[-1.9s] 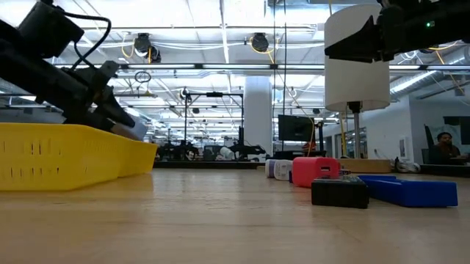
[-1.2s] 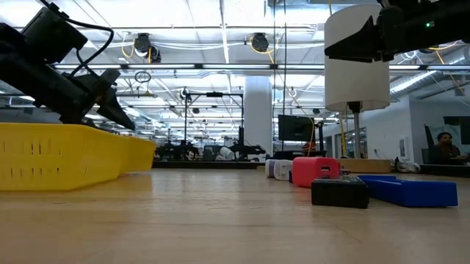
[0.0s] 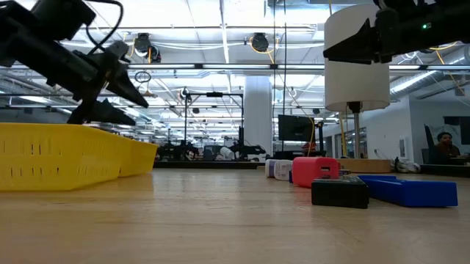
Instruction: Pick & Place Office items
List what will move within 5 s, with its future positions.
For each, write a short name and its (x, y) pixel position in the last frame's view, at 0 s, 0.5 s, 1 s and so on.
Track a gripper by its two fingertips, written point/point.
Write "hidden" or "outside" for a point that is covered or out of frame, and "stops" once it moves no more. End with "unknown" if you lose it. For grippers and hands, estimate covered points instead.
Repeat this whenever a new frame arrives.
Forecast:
robot's left gripper: (137, 123)/(149, 107) (141, 128)/(157, 116) (112, 143)/(131, 135) (136, 138)/(154, 128) (136, 143)/(153, 132) (141, 127)/(156, 115) (160, 88)/(169, 74) (167, 51)/(169, 35) (153, 60)/(149, 42) (143, 56)/(137, 35) (143, 57)/(138, 36)
robot's right gripper: (325, 54)/(329, 58) (325, 58)/(329, 62) (325, 58)/(329, 61) (325, 58)/(329, 61) (326, 59)/(329, 62) (326, 59)/(329, 62) (328, 73)/(328, 80) (327, 128)/(325, 129) (320, 159)/(321, 157) (323, 165)/(323, 163) (328, 169)/(324, 163)

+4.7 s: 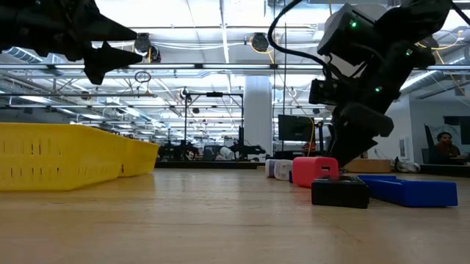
orange-red charger block: hidden hidden hidden hidden hidden hidden hidden (305, 127) (290, 100) (283, 87) (285, 68)
robot's left gripper: (143, 57)/(138, 36) (143, 58)/(138, 36) (143, 58)/(138, 36) (143, 58)/(138, 36) (143, 58)/(138, 36) (143, 58)/(138, 37) (143, 58)/(138, 38) (143, 57)/(138, 34) (153, 64)/(151, 39) (184, 63)/(186, 38) (228, 70)/(235, 41)
robot's right gripper: (328, 169)/(327, 165) (325, 167)/(321, 161) (329, 176)/(323, 169) (324, 172)/(318, 167) (323, 171)/(318, 167) (323, 171)/(319, 168) (325, 161)/(320, 158) (318, 129)/(313, 130) (300, 97)/(294, 100) (296, 90)/(291, 92) (294, 76)/(293, 70)

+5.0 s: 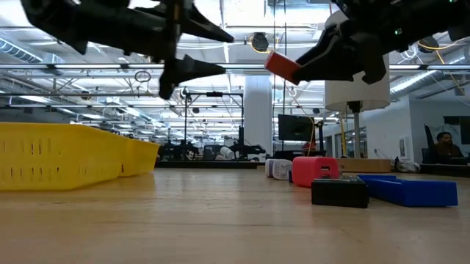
orange-red charger block: (285, 68) (285, 68) (285, 69) (285, 72) (274, 76) (225, 87) (175, 98) (134, 110) (128, 126) hidden hidden
robot's left gripper: (228, 70)/(235, 41) (264, 70)/(275, 41) (275, 83)/(287, 54) (279, 79)/(286, 59) (277, 75)/(284, 62) (240, 56)/(245, 47) (154, 90)/(158, 83) (132, 108)/(136, 103) (123, 128)/(128, 124) stops

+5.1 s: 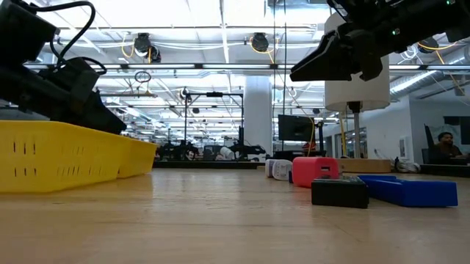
green and white charger: (283, 170) (283, 170) (283, 170) (282, 170) (280, 170) (279, 159) (278, 119) (169, 166) (149, 169) stops
robot's left gripper: (123, 131)/(128, 127) (123, 131)/(128, 126) (123, 130)/(128, 126) (123, 130)/(128, 126) (123, 130)/(128, 126) (123, 130)/(128, 126) (125, 128)/(130, 123) (142, 84)/(142, 72) (142, 94)/(143, 68) (150, 91)/(149, 69) (171, 105)/(157, 103)
robot's right gripper: (293, 77)/(293, 73) (294, 89)/(293, 89) (292, 153)/(289, 150) (285, 167)/(281, 165) (284, 167)/(281, 165) (283, 152)/(280, 150) (282, 109)/(278, 113) (277, 89)/(273, 94) (279, 107)/(277, 109) (274, 101)/(273, 108) (274, 98)/(272, 106)

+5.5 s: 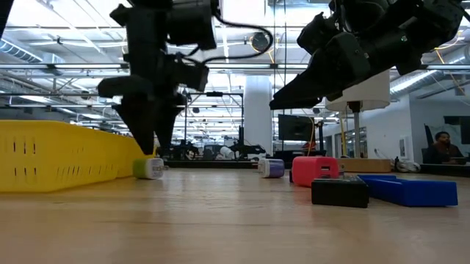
green and white charger: (148, 169) (150, 168) (151, 167) (170, 111) (157, 84) (126, 84) (114, 110) (107, 131) hidden hidden hidden
robot's left gripper: (164, 149)/(148, 155) (155, 170)/(140, 175) (156, 169)/(149, 172) (182, 128)/(178, 128) (167, 51)/(166, 46) (132, 90)/(133, 84) (118, 114)/(119, 108) (117, 132)/(118, 129) (123, 138)/(125, 136) (125, 138)/(126, 136) (127, 131)/(127, 129)
robot's right gripper: (276, 97)/(272, 106) (277, 99)/(273, 107) (277, 99)/(273, 107) (278, 101)/(273, 109) (290, 91)/(284, 100) (325, 49)/(316, 65) (335, 43)/(324, 61) stops

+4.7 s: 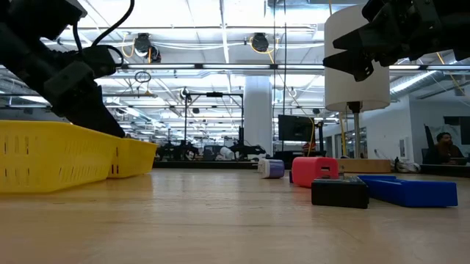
pink USB charger: (315, 172) (315, 172) (315, 172) (315, 172) (315, 172) (316, 172) (314, 168) (311, 158) (309, 145) (310, 119) (308, 104)
robot's left gripper: (125, 137)/(126, 136) (131, 112)/(131, 109) (142, 58)/(139, 50) (145, 72)/(142, 66) (146, 76)/(143, 69) (147, 77)/(145, 70) (147, 77)/(145, 70) (147, 77)/(145, 71) (147, 77)/(145, 71) (147, 77)/(145, 71) (152, 109)/(159, 90)
robot's right gripper: (334, 44)/(324, 61) (334, 44)/(324, 61) (330, 62)/(321, 77) (330, 95)/(311, 106) (319, 151)/(299, 150) (326, 163)/(303, 161) (318, 161)/(303, 161) (316, 160)/(302, 160) (312, 128)/(299, 131) (313, 101)/(301, 108) (303, 86)/(292, 91)

